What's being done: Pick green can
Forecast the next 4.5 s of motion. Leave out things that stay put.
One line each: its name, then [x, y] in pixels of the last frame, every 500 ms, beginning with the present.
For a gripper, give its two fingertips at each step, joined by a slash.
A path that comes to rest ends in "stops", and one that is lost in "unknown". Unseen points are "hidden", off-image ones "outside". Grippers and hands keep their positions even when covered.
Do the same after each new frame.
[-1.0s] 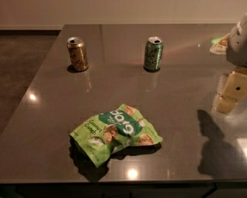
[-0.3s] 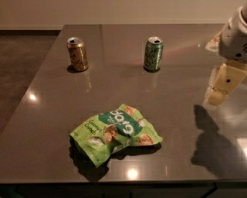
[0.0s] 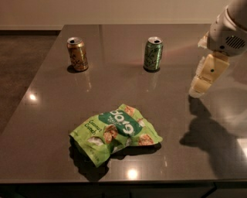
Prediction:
green can: [153, 54] [153, 54] [153, 54] [153, 54] [153, 54] [153, 54] [153, 54] [153, 52] [154, 46] [153, 38]
robot gripper: [192, 95]/[199, 45] [175, 83]/[188, 42] [161, 75]/[178, 39] [151, 67]/[169, 38] [145, 59]/[162, 38] [141, 54]/[156, 38] [142, 52]/[153, 40] [144, 48]/[152, 40] [146, 43]/[153, 34] [144, 34]/[151, 26]

